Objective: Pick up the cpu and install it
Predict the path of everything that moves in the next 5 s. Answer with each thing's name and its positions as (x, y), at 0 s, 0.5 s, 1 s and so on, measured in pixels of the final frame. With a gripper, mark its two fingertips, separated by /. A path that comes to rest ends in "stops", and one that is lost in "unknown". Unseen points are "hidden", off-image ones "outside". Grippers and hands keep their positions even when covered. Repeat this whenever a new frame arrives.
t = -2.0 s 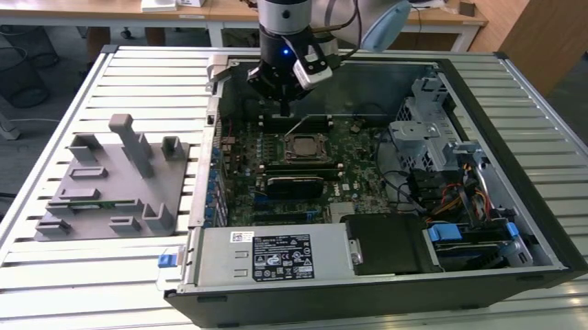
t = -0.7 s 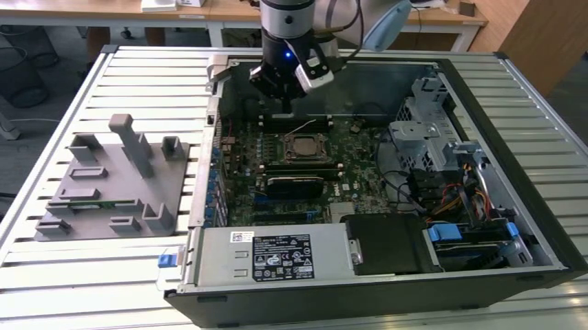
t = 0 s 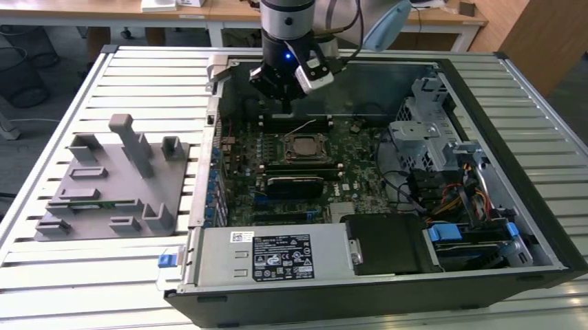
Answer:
gripper: (285, 115)/(285, 115) (285, 116)/(285, 116) (286, 116)/(285, 116) (286, 119)/(286, 119) (288, 122)/(288, 122) (290, 122)/(290, 122) (291, 123)/(290, 123) stops

